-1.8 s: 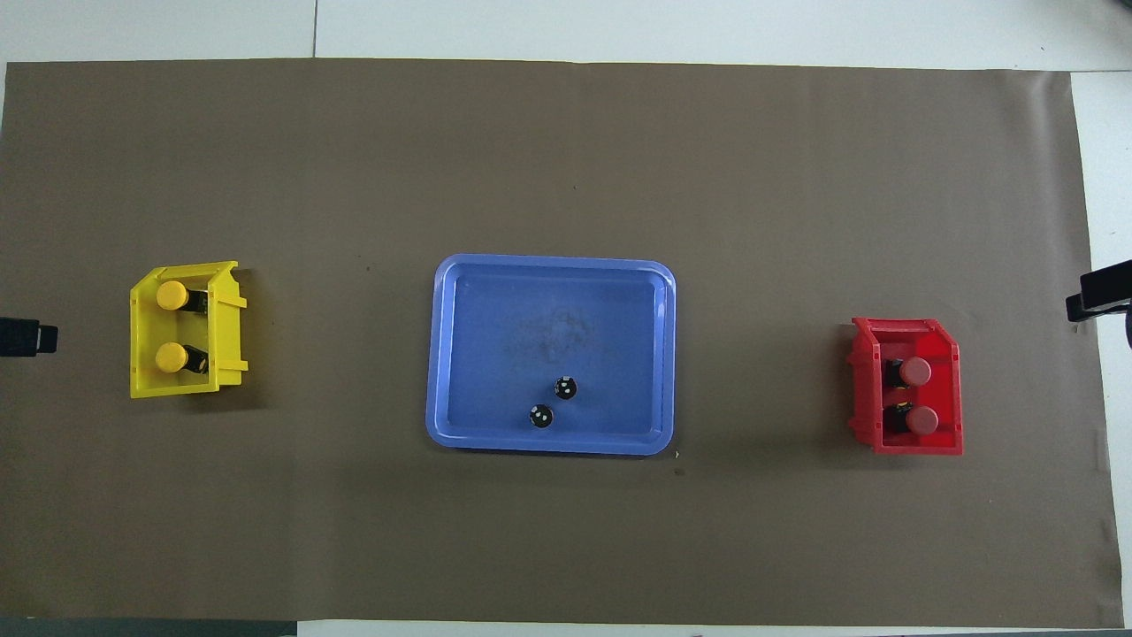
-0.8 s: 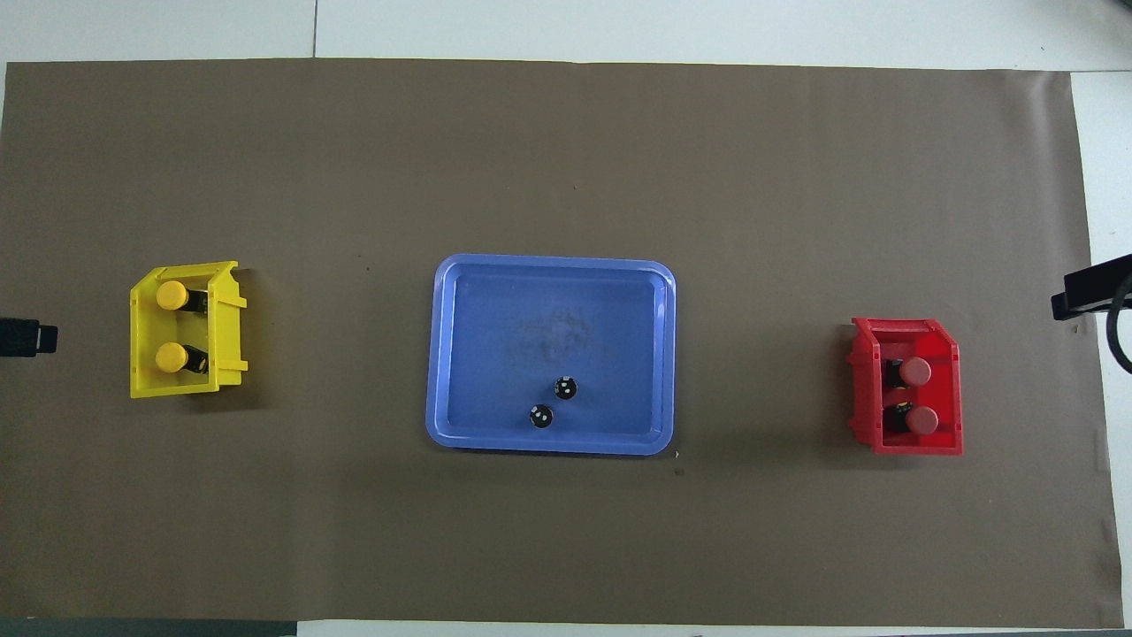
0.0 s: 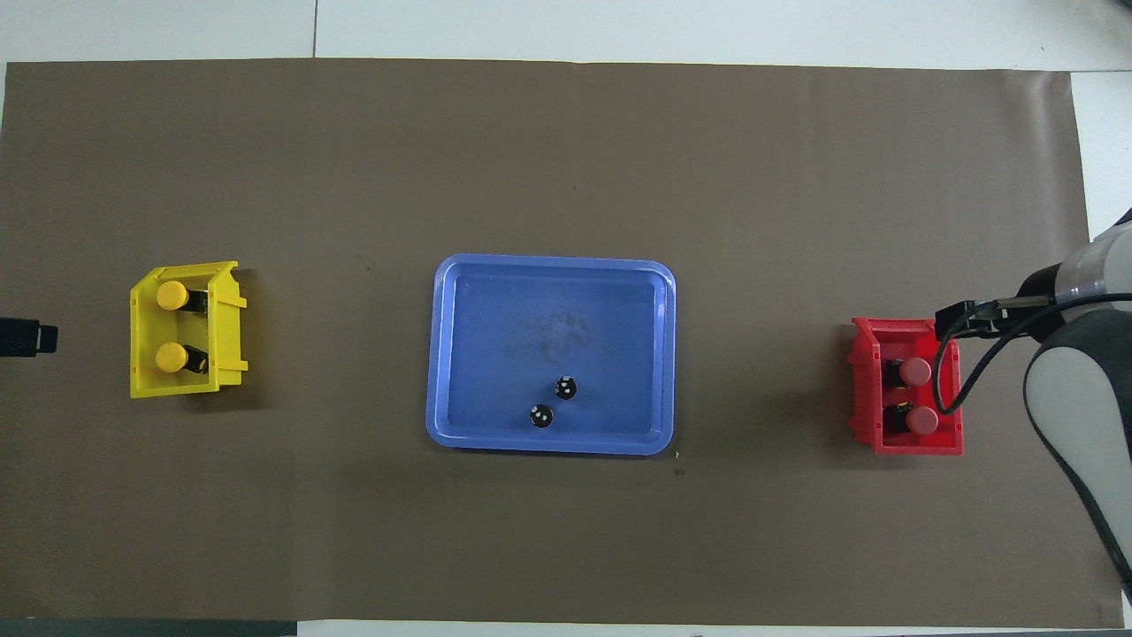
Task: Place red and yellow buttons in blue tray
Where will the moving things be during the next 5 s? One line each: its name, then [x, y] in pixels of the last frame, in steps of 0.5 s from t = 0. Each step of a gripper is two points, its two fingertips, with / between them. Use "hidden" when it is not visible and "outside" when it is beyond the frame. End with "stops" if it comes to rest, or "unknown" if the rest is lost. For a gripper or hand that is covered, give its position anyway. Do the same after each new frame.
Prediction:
red button with black body: [909, 372] [909, 372] [909, 372] [909, 372] [909, 372] [915, 372] [928, 350] [856, 303] hidden hidden hidden
robot's left gripper: [40, 337]/outside [40, 337]/outside [40, 337]/outside [40, 337]/outside [40, 337]/outside [40, 337]/outside [40, 337]/outside [40, 337]/outside [44, 344]/outside [35, 369]/outside [140, 325]/[58, 331]
robot's right gripper: [1003, 329]/[940, 331] [948, 353]/[897, 357] [936, 360]/[891, 366] [938, 363]/[895, 370] [934, 367]/[892, 374] [925, 369]/[897, 374] [969, 349]/[938, 355] [820, 288]/[784, 291] [604, 303]/[574, 301] [590, 303]/[561, 301] [576, 323]/[547, 322]

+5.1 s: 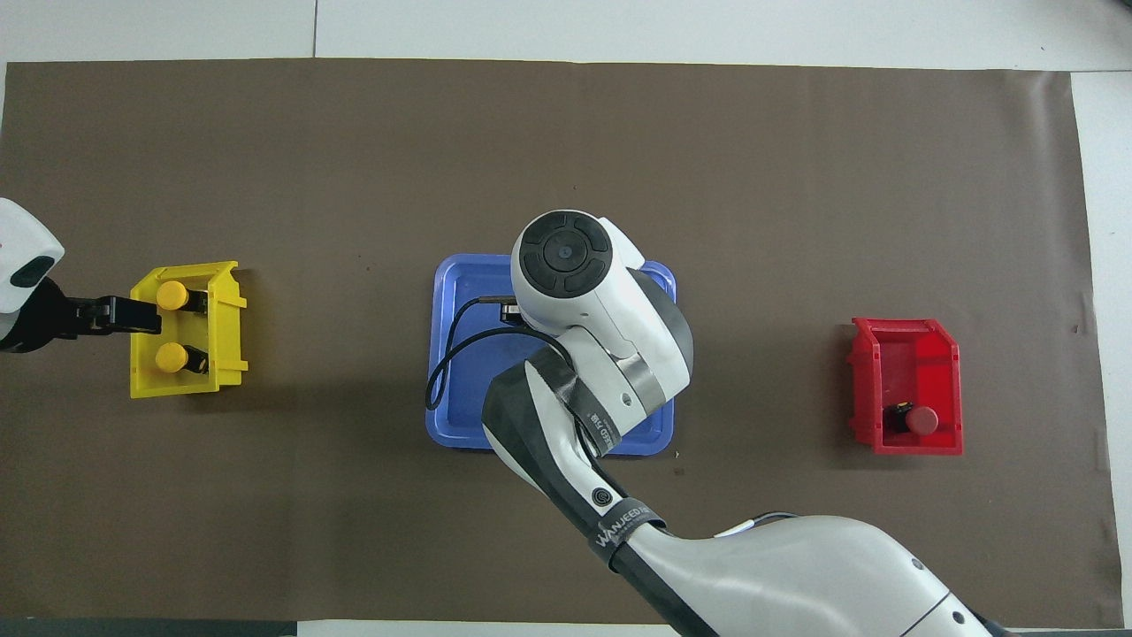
red button with black body: [914, 419] [914, 419] [914, 419] [914, 419] [914, 419] [914, 419] [914, 419] [914, 419] [914, 419] [914, 419] [904, 386]
yellow button with black body: [180, 357] [180, 357] [180, 357] [180, 357] [180, 357] [155, 350] [232, 320] [458, 326] hidden [502, 320] [502, 320]
robot's left gripper: [149, 322]/[70, 328] [189, 313]/[131, 318] [187, 337]/[134, 342] [192, 351]/[140, 356] [190, 353]/[148, 357] [175, 350]/[144, 353] [202, 303]/[165, 308] [484, 321]/[454, 326] [508, 315]/[480, 321] [521, 306]/[455, 320] [343, 261]/[270, 272]
robot's right gripper: [575, 324]/[546, 323] [588, 323]/[539, 321] [697, 288]/[641, 284] [931, 354]/[874, 358] [964, 401]/[913, 406] [950, 405]/[902, 414] [949, 405]/[903, 414] [941, 411]/[897, 420] [934, 414]/[899, 421] [929, 417]/[902, 423] [961, 384]/[932, 392]

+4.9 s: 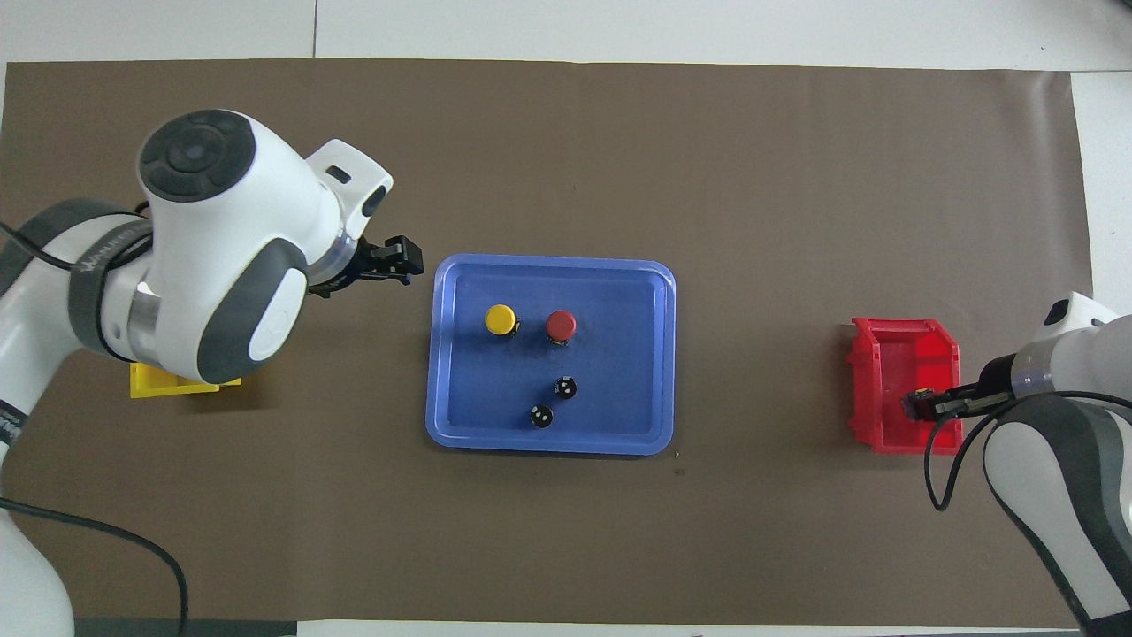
red button with black body: [932, 405] [831, 338] [715, 306] [645, 309] [634, 321] stops
yellow button with black body: hidden [180, 297] [180, 297] [180, 297] [180, 297] [178, 295] [137, 263] [399, 289] [438, 307] [453, 318] [459, 322]
robot's left gripper: [400, 273]/[327, 286] [226, 248]/[154, 254] [179, 256]/[115, 260] [185, 276]/[135, 280] [192, 287]/[143, 291] [185, 290]/[156, 292] [137, 253]/[102, 255] [410, 277]/[379, 284] [447, 293]/[418, 299] [466, 307]/[438, 313] [467, 310]/[438, 316]
robot's right gripper: [949, 402]/[921, 408] [905, 328]/[872, 335] [684, 293]/[653, 292] [660, 298]/[631, 296] [647, 321]/[619, 319] [645, 325]/[617, 322] [672, 316]/[611, 310] [852, 285]/[769, 271] [1063, 295]/[962, 281] outside/[1028, 281] outside/[1056, 292]

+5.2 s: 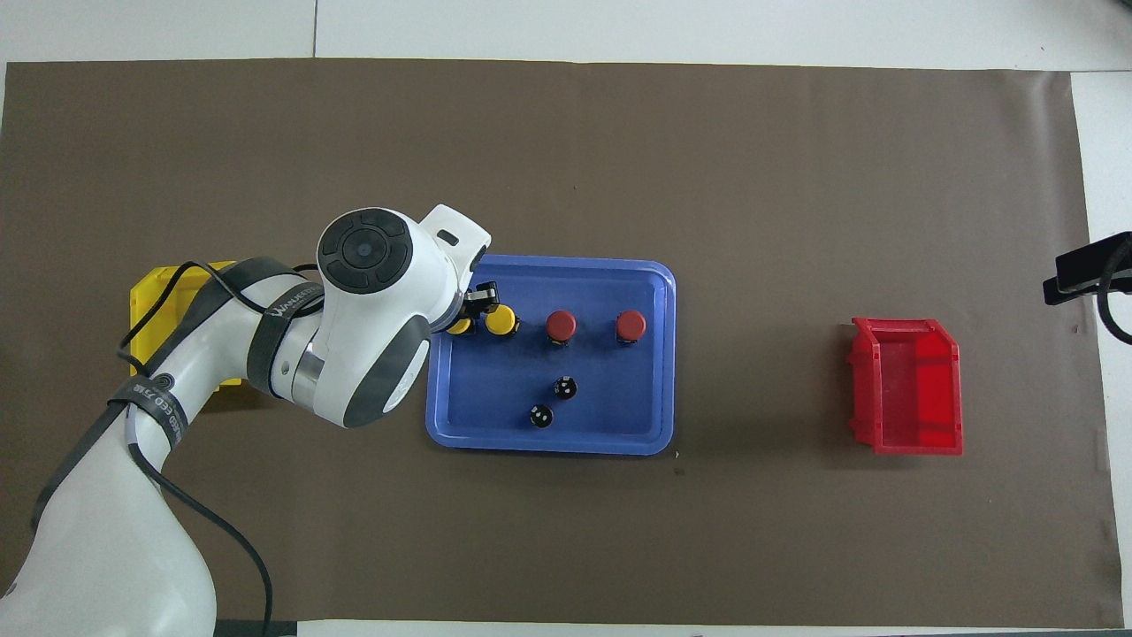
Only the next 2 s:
robot's left gripper: [471, 308]/[433, 316] [463, 295]/[407, 308] [355, 265]/[273, 273] [161, 281]/[67, 282] [117, 303]/[21, 303]

